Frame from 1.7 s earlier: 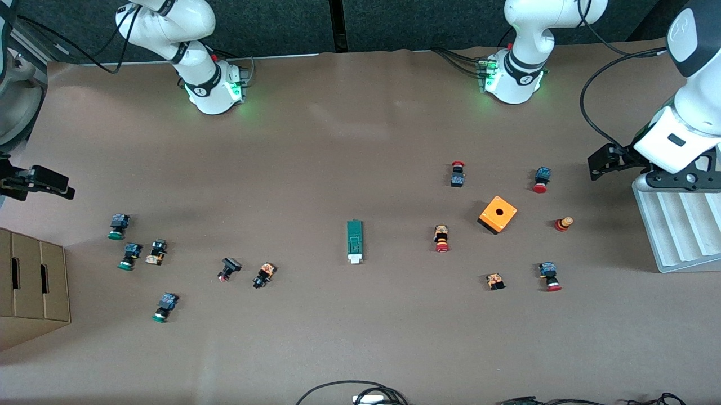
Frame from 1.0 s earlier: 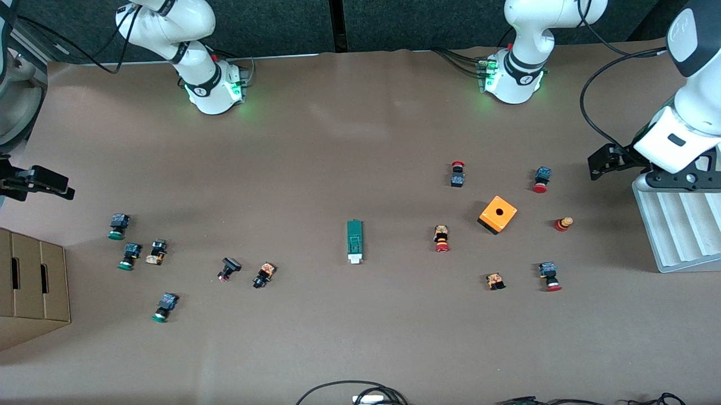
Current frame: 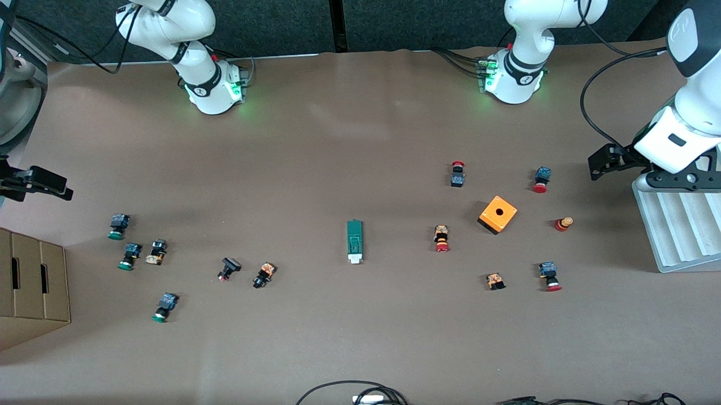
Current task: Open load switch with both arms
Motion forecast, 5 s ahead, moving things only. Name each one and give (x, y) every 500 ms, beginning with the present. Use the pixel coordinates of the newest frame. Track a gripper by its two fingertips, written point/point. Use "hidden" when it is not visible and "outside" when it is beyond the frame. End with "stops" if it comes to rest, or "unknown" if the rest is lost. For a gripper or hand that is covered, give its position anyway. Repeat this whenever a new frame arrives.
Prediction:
robot's left gripper: (594, 177)/(640, 178) (594, 178)/(640, 178) (593, 178)/(639, 178) (592, 179)/(637, 179) (578, 185)/(625, 186) (538, 190)/(584, 187) (493, 191)/(536, 185) (462, 195)/(505, 186) (403, 196)/(443, 187) (362, 208)/(399, 202) (340, 215)/(374, 208)
robot's right gripper: (26, 194)/(70, 193) (26, 194)/(70, 194) (26, 194)/(70, 194) (25, 195)/(70, 194) (25, 195)/(70, 194) (25, 195)/(70, 194) (22, 196)/(66, 196) (24, 202)/(67, 203) (88, 236)/(118, 238) (155, 257)/(174, 276) (220, 250)/(231, 283)

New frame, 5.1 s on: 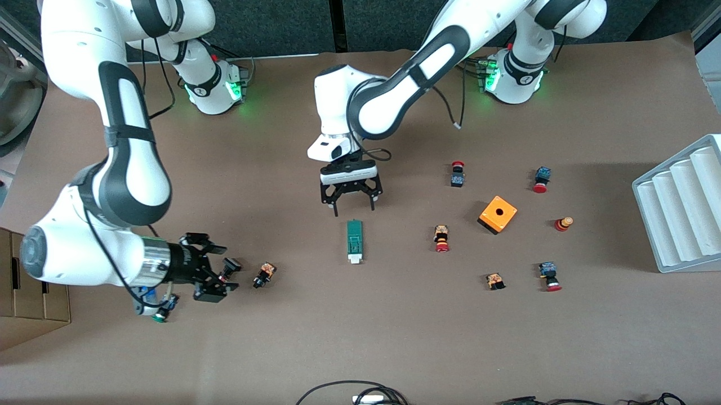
robot's left gripper: (338, 216)/(371, 210) (338, 224)/(368, 222) (339, 224)/(368, 223) (340, 229)/(368, 228) (340, 230)/(365, 230) stops
robot's right gripper: (226, 250)/(236, 283) (263, 246)/(268, 282) (314, 235)/(316, 269) (342, 233)/(343, 264) (349, 237)/(348, 266) (350, 246)/(349, 272) (353, 247)/(352, 269) (355, 247)/(354, 266) stops

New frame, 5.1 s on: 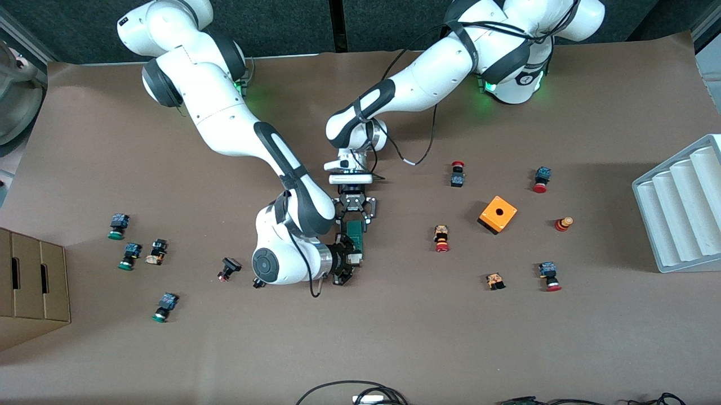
robot's right gripper: (356, 249)/(356, 261) (357, 249)/(356, 261) (356, 248)/(356, 260) (357, 247)/(356, 259) (357, 246)/(357, 256) (356, 246)/(356, 256) (356, 245)/(356, 254) (356, 241)/(357, 249) (358, 239)/(358, 248) (355, 238)/(355, 247) (355, 234)/(355, 243)

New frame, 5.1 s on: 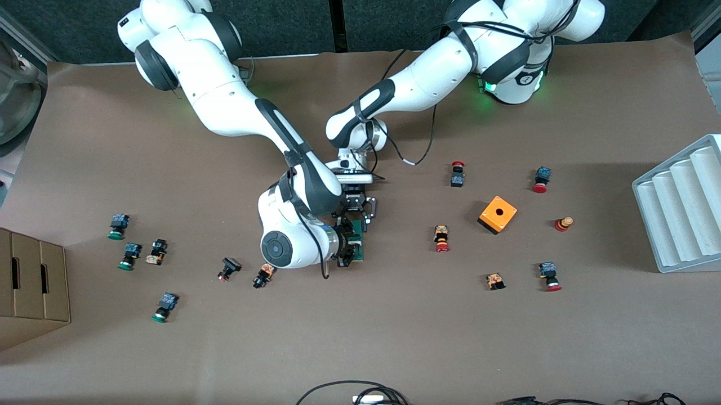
robot's right gripper: (355, 233)/(356, 241) (355, 230)/(356, 238) (356, 226)/(356, 234) (355, 223)/(356, 231) (354, 220)/(355, 228) (352, 218)/(353, 226) (352, 218)/(353, 226) (353, 218)/(354, 226) (342, 218)/(345, 240) (275, 230)/(288, 262) (149, 200)/(177, 220)

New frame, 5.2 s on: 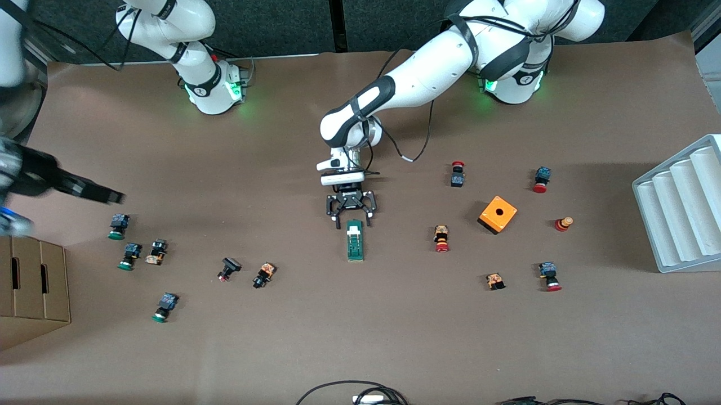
robot's left gripper: (339, 230)/(367, 227) (338, 225)/(365, 222) (340, 219)/(366, 220) (352, 210)/(378, 220) (380, 191)/(410, 204) (428, 192)/(468, 206) (497, 204)/(544, 212) (562, 205)/(611, 207) (596, 174)/(644, 174) (597, 159)/(646, 161) (597, 159)/(646, 161)
robot's right gripper: (92, 182)/(124, 194) (29, 161)/(68, 162) (23, 171)/(64, 172) (26, 177)/(67, 178) (24, 184)/(65, 186) stops

